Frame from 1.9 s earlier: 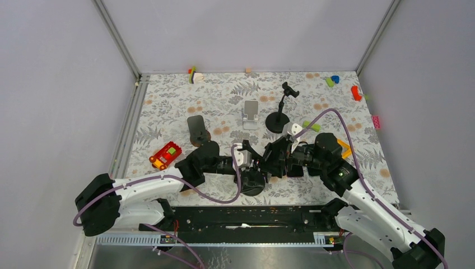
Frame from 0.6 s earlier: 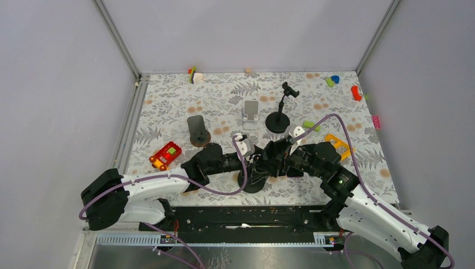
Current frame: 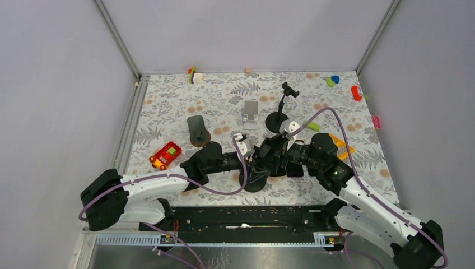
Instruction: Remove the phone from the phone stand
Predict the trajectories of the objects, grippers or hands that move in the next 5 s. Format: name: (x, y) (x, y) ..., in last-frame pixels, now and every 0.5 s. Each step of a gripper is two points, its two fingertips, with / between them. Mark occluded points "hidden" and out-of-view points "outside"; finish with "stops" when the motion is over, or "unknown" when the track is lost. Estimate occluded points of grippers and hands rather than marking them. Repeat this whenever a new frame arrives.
black phone: (269, 156) (271, 158) (271, 158) (271, 158) (272, 158) (272, 159) (272, 159) (271, 158) (267, 155) (238, 135) (222, 123)
black clamp phone stand with round base: (256, 173) (257, 174) (257, 174) (257, 176) (257, 176) (257, 177) (257, 177) (257, 176) (260, 176) (284, 177) (297, 182)
robot's left gripper: (266, 155)/(271, 173) (268, 158)/(271, 176) (271, 164)/(272, 179) (271, 160)/(275, 184) (272, 156)/(278, 179) (272, 156)/(278, 173) (273, 156)/(279, 174) (271, 155)/(278, 172) (271, 155)/(277, 173) (275, 200)/(275, 200) (273, 195)/(273, 195)
robot's right gripper: (256, 157)/(264, 141) (261, 161)/(266, 143) (265, 167)/(268, 148) (262, 163)/(269, 147) (262, 160)/(273, 146) (263, 158)/(274, 146) (263, 158)/(275, 146) (262, 156)/(273, 143) (263, 154)/(272, 140) (285, 132)/(285, 132) (286, 141)/(286, 141)

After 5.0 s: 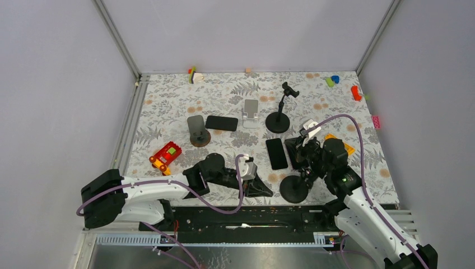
black clamp phone stand with round base: (297, 183) (298, 183) (298, 183) (298, 183) (298, 184) (298, 184) (298, 184) (296, 183) (272, 180) (242, 157) (198, 104)
robot's left gripper: (273, 194)/(273, 195) (272, 195)/(272, 195) (273, 191)/(272, 196) (281, 175)/(280, 199) (297, 170)/(299, 192) (304, 168)/(307, 188) (308, 173)/(310, 188) (310, 178)/(311, 186) (288, 176)/(289, 185) (248, 152)/(251, 159) (193, 91)/(200, 94)
robot's right gripper: (286, 141)/(286, 141) (286, 141)/(286, 141) (286, 141)/(293, 137) (291, 131)/(312, 128) (299, 139)/(320, 138) (299, 142)/(321, 140) (301, 141)/(323, 140) (303, 141)/(325, 140) (302, 140)/(325, 139) (298, 138)/(320, 137) (295, 138)/(316, 138)

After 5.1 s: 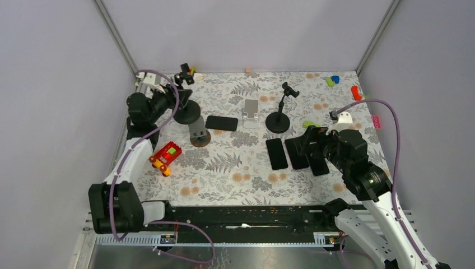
black clamp phone stand with round base: (186, 97) (174, 99) (174, 110) stops
robot's left gripper: (184, 88)/(191, 89) (168, 88)/(174, 88) (169, 103)/(175, 102) (165, 103)/(177, 101) (156, 103)/(174, 99) (155, 118)/(172, 109) (159, 141)/(177, 130) (160, 144)/(179, 134) (162, 144)/(180, 135) stops
robot's right gripper: (294, 139)/(315, 139) (292, 142)/(312, 141) (290, 143)/(310, 143) (290, 144)/(310, 143) (288, 141)/(309, 138) (268, 126)/(287, 119) (231, 120)/(245, 109) (223, 120)/(234, 107) (219, 122)/(232, 113) (217, 121)/(233, 117) (218, 118)/(236, 118)

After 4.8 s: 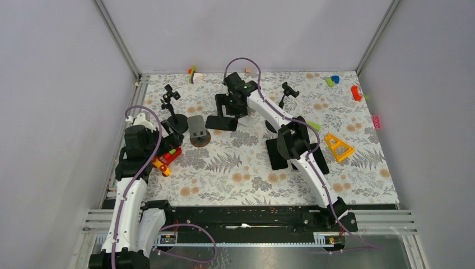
black phone: (222, 123) (222, 123) (221, 124) (221, 125) (220, 128) (219, 130) (218, 131) (217, 132) (218, 132) (221, 133) (242, 148)
robot's right gripper: (219, 120)/(235, 119) (218, 114)/(236, 117) (216, 111)/(233, 116) (214, 112)/(231, 117) (213, 122)/(231, 124) (215, 134)/(233, 132) (215, 140)/(233, 136) (214, 144)/(232, 137) (217, 144)/(231, 138) (223, 146)/(237, 140) (240, 161)/(255, 156)

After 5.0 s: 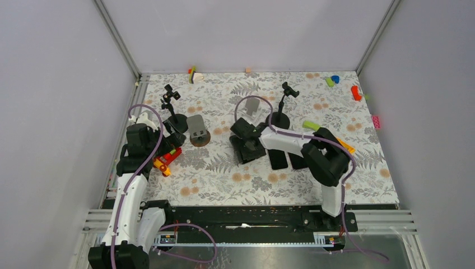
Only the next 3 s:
black phone: (244, 149) (254, 154) (260, 158) stops
robot's right gripper: (241, 162)/(256, 158) (250, 169)/(266, 167) (254, 173)/(274, 172) (248, 154)/(270, 150) (272, 131)/(293, 131) (289, 130)/(303, 130) (314, 132)/(331, 134)

